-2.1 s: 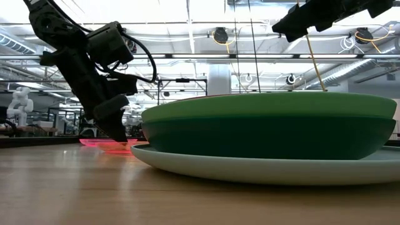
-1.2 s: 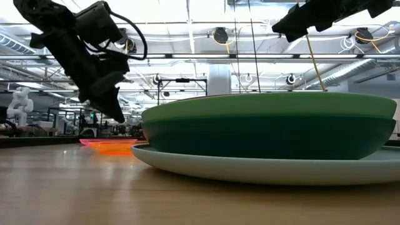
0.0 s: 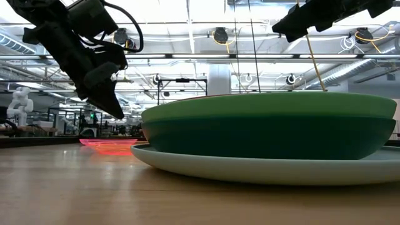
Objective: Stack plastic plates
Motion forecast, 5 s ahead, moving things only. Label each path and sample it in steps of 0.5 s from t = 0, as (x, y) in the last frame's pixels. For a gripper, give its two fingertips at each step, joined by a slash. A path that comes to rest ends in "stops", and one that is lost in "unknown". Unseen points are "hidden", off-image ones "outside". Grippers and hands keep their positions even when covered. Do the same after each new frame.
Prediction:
orange translucent plastic plate: (122, 148) (122, 148) (122, 148) (122, 148) (122, 148) (122, 148) (122, 148) (122, 148) (122, 148) (122, 148) (120, 139)
robot's left gripper: (122, 118)/(123, 118) (123, 117)/(123, 117) (114, 123)/(115, 123) (116, 119)/(119, 118) (118, 117)/(121, 116) (117, 117)/(120, 116) (119, 115)/(120, 116) (119, 114)/(121, 115) (120, 125)/(121, 128) (123, 132)/(125, 135) (119, 145)/(121, 149)
robot's right gripper: (282, 23)/(275, 28) (281, 26)/(274, 31) (263, 51)/(261, 56) (262, 63)/(260, 67) (265, 67)/(263, 71) stops

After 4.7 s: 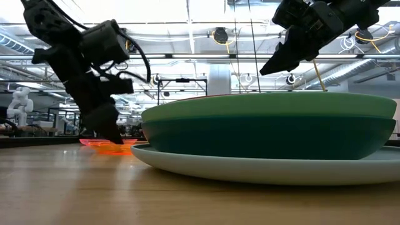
orange translucent plastic plate: (122, 148) (119, 133) (119, 133) (119, 133) (116, 133) (112, 133) (107, 147) stops
robot's left gripper: (121, 140)/(123, 144) (118, 145)/(120, 150) (115, 146)/(118, 151) (115, 146)/(117, 151) (114, 146)/(116, 150) (111, 146)/(112, 148) (111, 127)/(112, 129) (92, 113)/(90, 111) (94, 125)/(97, 123) (87, 128)/(98, 122) (79, 144)/(92, 142)
robot's right gripper: (265, 67)/(263, 71) (265, 67)/(263, 71) (265, 67)/(263, 71) (265, 67)/(263, 71) (265, 67)/(263, 71) (265, 67)/(263, 71) (262, 63)/(261, 68) (256, 59)/(255, 63) (254, 68)/(254, 70) (258, 73)/(258, 75) (258, 74)/(258, 75)

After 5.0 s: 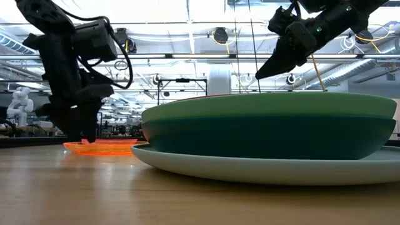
orange translucent plastic plate: (107, 148) (107, 148) (110, 147) (125, 128) (163, 87) (201, 47) (217, 62) hidden hidden hidden hidden
robot's left gripper: (79, 144)/(92, 142) (87, 148)/(94, 147) (96, 143)/(97, 143) (108, 112)/(109, 112) (149, 40)/(149, 40) (176, 33)/(176, 33) (187, 59)/(188, 58) (189, 74)/(193, 69) (184, 77)/(187, 75) (164, 81)/(162, 84) (149, 66)/(147, 68)

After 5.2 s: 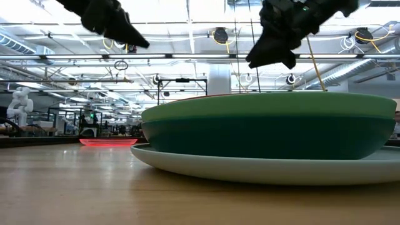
robot's left gripper: (149, 47)/(149, 48) (136, 45)/(136, 44) (136, 45)/(136, 45) (136, 45)/(136, 44) (136, 45)/(136, 45) (136, 45)/(136, 44) stops
robot's right gripper: (250, 59)/(252, 65) (294, 105)/(298, 105) (319, 122)/(323, 120) (318, 132)/(323, 129) (314, 140)/(319, 138) (317, 142)/(321, 141) (319, 141)/(319, 141) (305, 126)/(306, 126) (262, 80)/(262, 80) outside (258, 35)/(258, 35)

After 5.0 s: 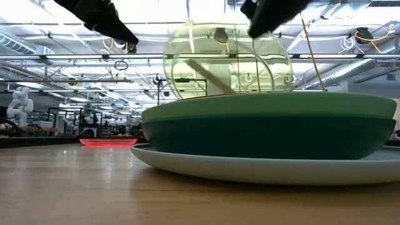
yellow translucent plastic plate: (228, 67) (242, 89) hidden hidden hidden hidden hidden hidden hidden hidden hidden
robot's left gripper: (138, 42)/(138, 42) (138, 42)/(138, 42) (138, 43)/(138, 42) (137, 43)/(138, 41) (137, 60)/(140, 57) (121, 116)/(127, 116) (115, 135)/(121, 136) (120, 135)/(125, 137) stops
robot's right gripper: (258, 35)/(258, 35) (274, 56)/(269, 60) (288, 69)/(278, 75) (272, 23)/(265, 26) (269, 13)/(265, 15) (287, 1)/(281, 3) stops

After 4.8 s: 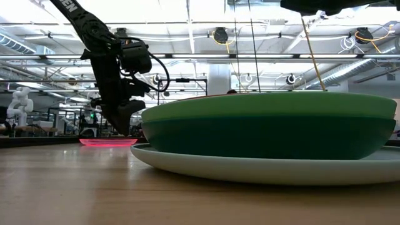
pink translucent plastic plate: (108, 142) (108, 142) (108, 142) (108, 138) (107, 134) (132, 114) (172, 82) (212, 48) hidden hidden hidden
robot's left gripper: (122, 134)/(126, 136) (119, 136)/(124, 137) (114, 148)/(118, 150) (117, 146)/(119, 148) (114, 140)/(114, 141) (133, 117)/(133, 117) (175, 53)/(175, 53) (207, 3)/(207, 3) (229, 22)/(229, 22) (237, 33)/(238, 32) (234, 41)/(238, 30)
robot's right gripper: (289, 1)/(284, 3) (289, 2)/(284, 4) (288, 6)/(283, 8) (288, 6)/(283, 8) (288, 6)/(283, 8) (295, 1)/(289, 4) (298, 1)/(293, 4) (298, 0)/(292, 3) outside/(292, 0) outside outside

